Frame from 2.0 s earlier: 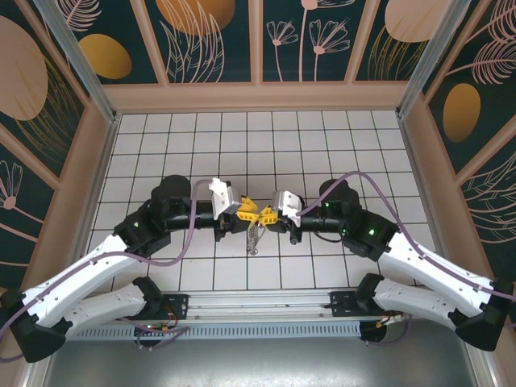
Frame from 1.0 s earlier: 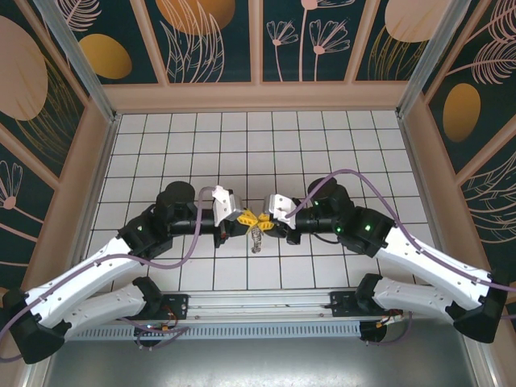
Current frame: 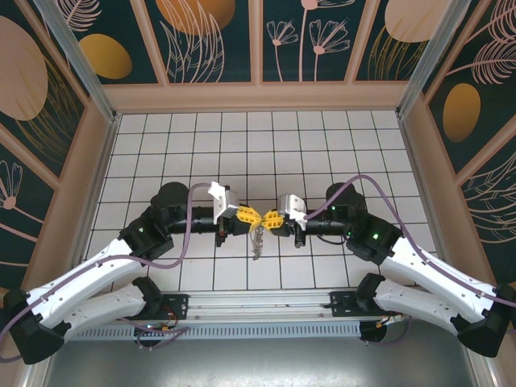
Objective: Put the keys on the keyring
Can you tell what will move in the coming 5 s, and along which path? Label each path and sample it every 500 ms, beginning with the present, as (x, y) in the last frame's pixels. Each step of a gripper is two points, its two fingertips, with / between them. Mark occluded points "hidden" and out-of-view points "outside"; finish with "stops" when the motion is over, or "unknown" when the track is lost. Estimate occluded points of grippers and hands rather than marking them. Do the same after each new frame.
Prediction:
metal keyring plate with small rings: (256, 240) (256, 236) (260, 241) (254, 239) (256, 239) (256, 239) (246, 243) (251, 245) (256, 245) (254, 241) (255, 238)

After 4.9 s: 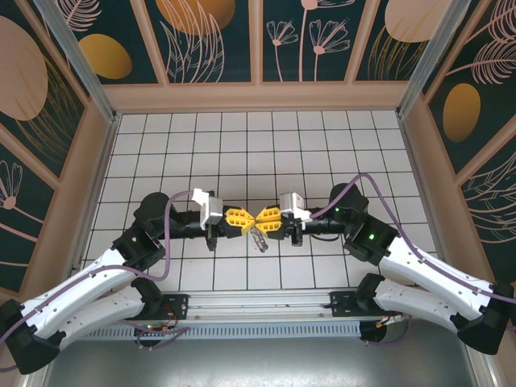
metal keyring plate with small rings: (256, 237) (252, 240) (245, 239) (246, 239) (248, 238) (251, 238) (254, 237) (254, 246) (250, 239) stops
robot's right gripper: (256, 226)/(256, 221) (257, 221)/(257, 220) (255, 221)/(255, 221) (256, 227)/(257, 217) (258, 232)/(258, 220) (259, 233)/(260, 222) (266, 234)/(267, 219) (261, 232)/(263, 218) (257, 237)/(258, 220) (256, 242)/(256, 223) (256, 239)/(255, 226)

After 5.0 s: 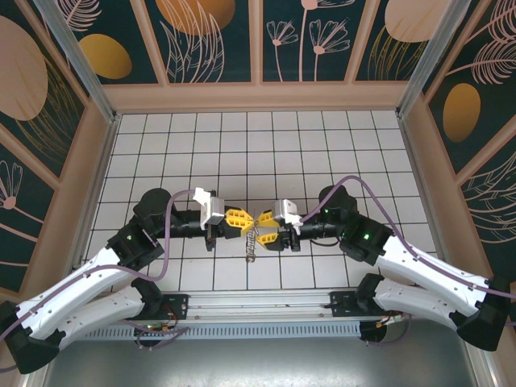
metal keyring plate with small rings: (251, 243) (250, 246) (253, 236) (257, 226) (260, 216) (258, 207) (265, 194) (275, 180) (273, 185) (267, 195) (267, 195)
small black-headed key: (256, 223) (258, 223) (257, 216) (256, 209) (256, 202) hidden hidden hidden hidden (256, 197) (256, 197)
robot's left gripper: (253, 222)/(253, 222) (254, 222)/(254, 222) (255, 222)/(255, 222) (253, 210)/(253, 210) (255, 194)/(255, 194) (255, 184)/(255, 184) (269, 163)/(269, 163) (273, 154)/(273, 154) (256, 194)/(257, 194) (237, 182)/(258, 191) (190, 155)/(220, 158)
robot's right gripper: (256, 238)/(255, 226) (255, 227)/(255, 227) (259, 223)/(259, 223) (262, 211)/(262, 210) (274, 203)/(289, 185) (285, 202)/(309, 181) (294, 193)/(320, 174) (299, 187)/(326, 171) (299, 185)/(325, 169) (302, 185)/(328, 169) (332, 180)/(359, 177)

